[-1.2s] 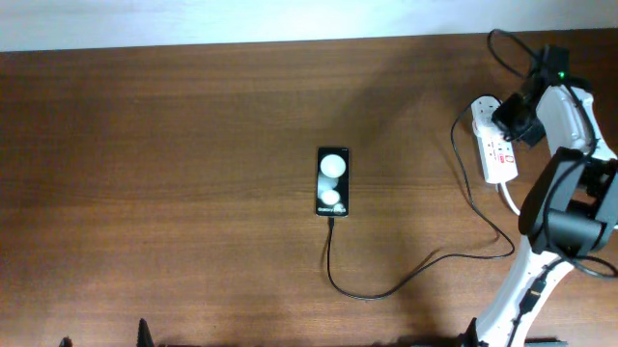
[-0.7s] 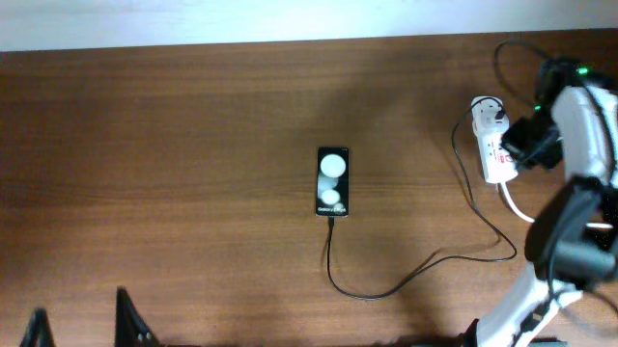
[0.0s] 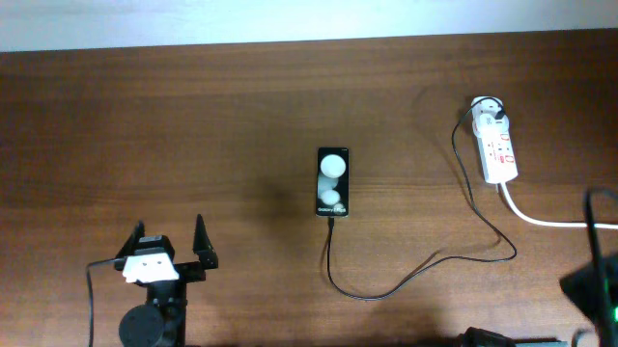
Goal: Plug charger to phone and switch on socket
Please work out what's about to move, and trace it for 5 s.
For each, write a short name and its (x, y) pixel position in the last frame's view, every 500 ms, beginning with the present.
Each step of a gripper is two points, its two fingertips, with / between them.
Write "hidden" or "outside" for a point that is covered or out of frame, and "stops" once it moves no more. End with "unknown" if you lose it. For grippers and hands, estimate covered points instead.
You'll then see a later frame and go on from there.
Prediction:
robot's left gripper: (141, 223)/(196, 215) (166, 219)/(218, 220) (172, 218)/(224, 223) stops
robot's right gripper: (598, 258)/(598, 258) (577, 280)/(577, 280) (547, 274)/(547, 274) (585, 183)/(594, 181) (569, 278)/outside outside (518, 297)/(605, 256) (432, 207)/(485, 189) (423, 212)/(470, 205) (423, 212)/(470, 205) (425, 212)/(475, 205)

